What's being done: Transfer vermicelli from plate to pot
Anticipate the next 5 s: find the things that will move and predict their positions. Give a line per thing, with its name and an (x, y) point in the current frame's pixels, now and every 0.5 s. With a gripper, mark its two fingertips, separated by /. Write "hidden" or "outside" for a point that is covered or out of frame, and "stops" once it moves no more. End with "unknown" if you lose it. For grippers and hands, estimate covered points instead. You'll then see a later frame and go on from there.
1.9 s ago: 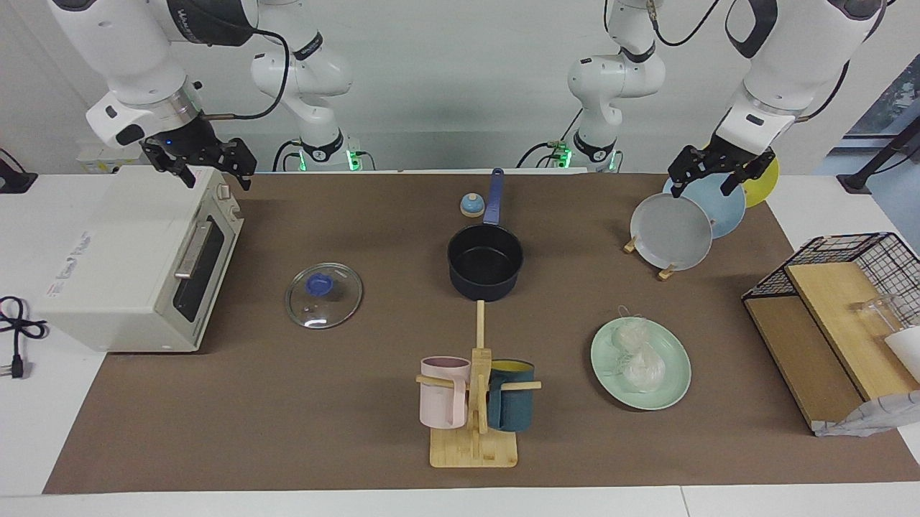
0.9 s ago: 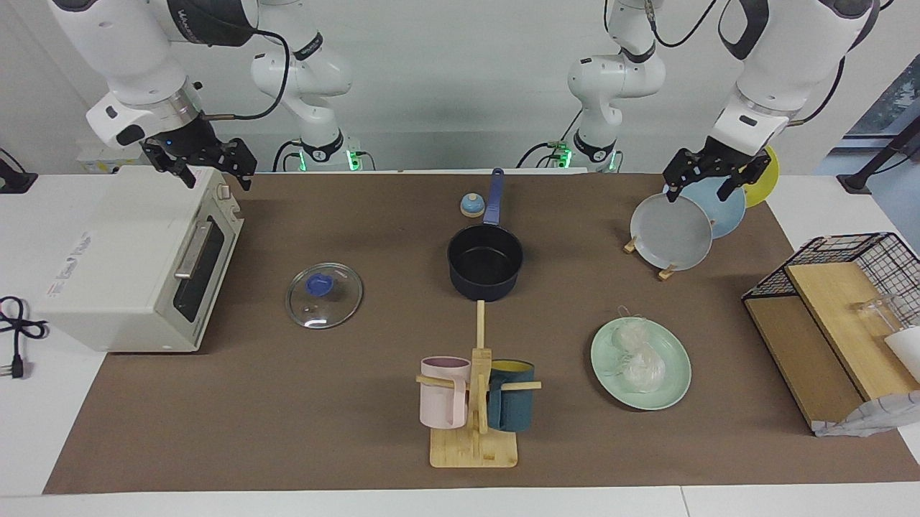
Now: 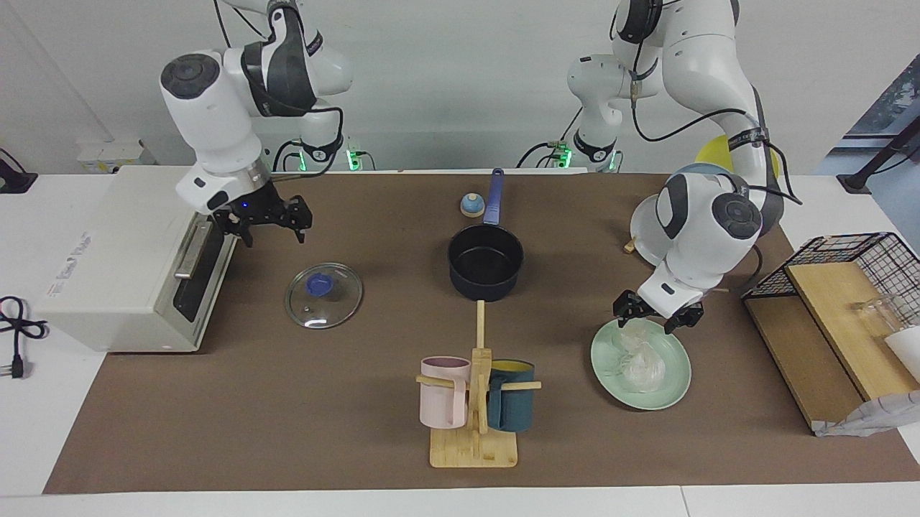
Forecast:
white vermicelli bundle: (638, 358) (639, 359) (640, 360) (640, 337) (591, 250) (496, 228) (486, 246) (487, 262) stops
glass lid with blue knob: (323, 294) (323, 294) (323, 294) (323, 294) (323, 294) (323, 294) (323, 295) (323, 295) (344, 284) (405, 254) (476, 243)
robot's left gripper: (624, 326)/(667, 331) (622, 345)/(665, 351) (629, 352)/(654, 356) (637, 328)/(648, 330) (596, 235)/(607, 236) (485, 211)/(495, 211) (477, 246)/(486, 247) (478, 257)/(497, 258) (572, 246)/(615, 246) (639, 220)/(685, 218) (649, 210)/(696, 208)
robot's right gripper: (252, 244)/(300, 240) (299, 287)/(341, 282) (306, 287)/(347, 279) (302, 287)/(341, 280) (301, 290)/(341, 282) (302, 292)/(336, 285) (307, 293)/(334, 287) (305, 294)/(333, 288) (322, 281)/(350, 274) (391, 246)/(420, 242) (463, 233)/(490, 230)

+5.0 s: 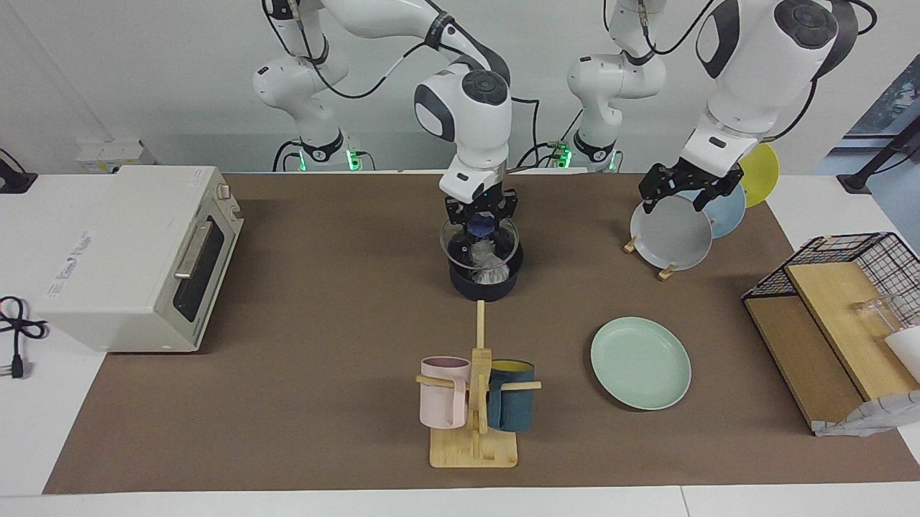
robot's left gripper: (650, 210)/(696, 208) (660, 200)/(707, 198) (655, 195)/(701, 193) stops
robot's right gripper: (465, 233)/(493, 230) (477, 241)/(503, 238) (474, 243)/(501, 240) (471, 249)/(498, 246) (473, 249)/(500, 246) (472, 249)/(501, 246) (456, 248)/(497, 245) (334, 224)/(383, 222) (230, 196)/(282, 193) (218, 204)/(269, 202) (204, 202)/(255, 202)

